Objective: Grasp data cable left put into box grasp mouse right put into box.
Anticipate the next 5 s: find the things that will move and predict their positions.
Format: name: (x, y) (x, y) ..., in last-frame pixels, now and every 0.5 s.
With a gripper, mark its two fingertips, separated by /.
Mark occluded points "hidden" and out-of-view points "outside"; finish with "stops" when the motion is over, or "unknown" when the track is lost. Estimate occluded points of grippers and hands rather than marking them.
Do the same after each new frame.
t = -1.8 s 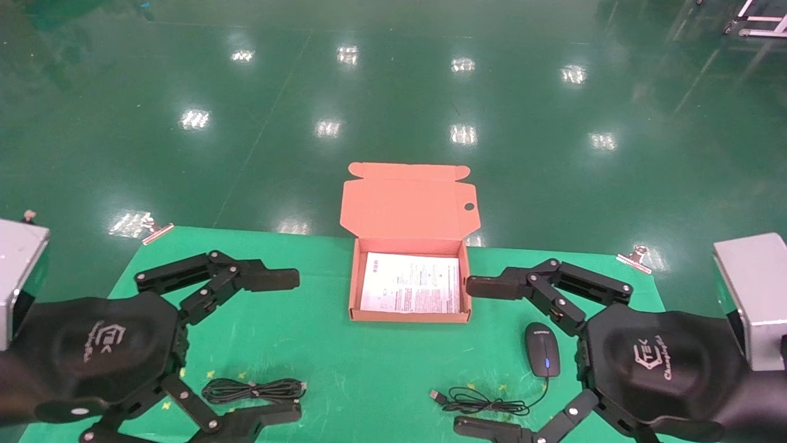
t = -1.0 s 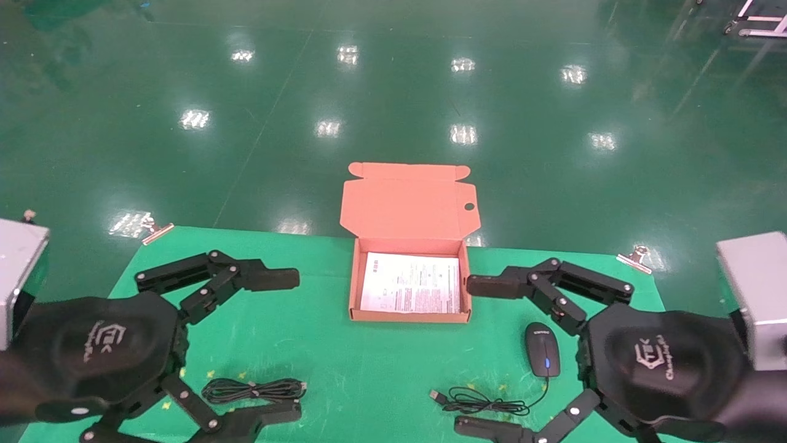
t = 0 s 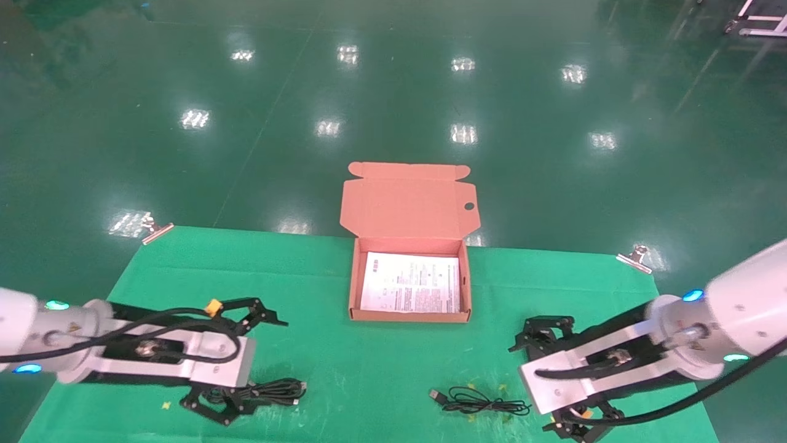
black coiled data cable: (255, 391) (255, 391) (255, 391) (255, 391) (255, 391) (256, 389) (257, 386) (251, 338) (246, 289) (285, 174) (299, 123)
black wired mouse: (541, 351) (541, 351) (541, 351) (541, 351) (541, 351) (541, 351) (541, 351) (545, 335) (548, 319) (494, 180) (423, 156)
robot's left gripper: (265, 399)/(281, 338) (245, 408)/(264, 355) (243, 422)/(254, 370) (250, 418)/(254, 368) (249, 414)/(251, 367) (251, 410)/(253, 370) (255, 401)/(255, 380) (255, 390)/(255, 382) (252, 302)/(252, 295) (279, 191)/(279, 184) (290, 140)/(289, 133)
robot's right gripper: (537, 432)/(508, 369) (541, 427)/(514, 372) outside/(509, 399) outside/(504, 396) (514, 434)/(504, 384) (511, 430)/(503, 387) (507, 420)/(503, 397) (506, 406)/(505, 399) (533, 299)/(533, 296) (482, 134)/(483, 131) (416, 71)/(416, 67)

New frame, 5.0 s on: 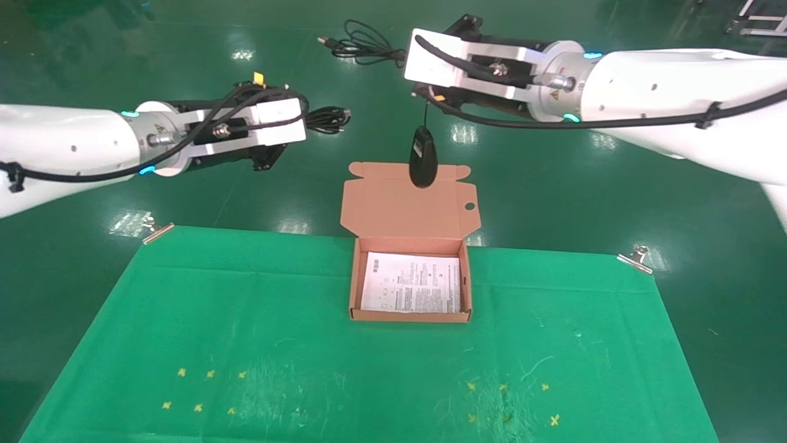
black coiled data cable: (299, 123) (283, 144) (258, 174) (234, 203) (239, 216) (252, 225) (313, 245) (388, 267) (416, 277) (416, 286) (413, 295)
black wired mouse: (423, 156) (413, 169) (400, 218) (387, 267) (389, 281) (394, 286) stops
robot's left gripper: (290, 140)/(289, 133) (274, 154)/(274, 147) (243, 191)/(242, 184) (220, 216)/(220, 210) (219, 218)/(219, 212) (235, 228)/(235, 222) (310, 247)/(310, 241) (381, 263)/(381, 258) (407, 275)/(407, 270) (403, 269)/(404, 259) (387, 207)/(384, 180)
robot's right gripper: (416, 71)/(416, 67) (404, 109)/(405, 106) (393, 178)/(393, 175) (376, 217)/(377, 214) (399, 240)/(400, 237) (411, 247)/(413, 242) (454, 228)/(461, 210) (499, 229)/(514, 191) (512, 238)/(530, 189) (513, 231)/(532, 181) (524, 187)/(543, 133)

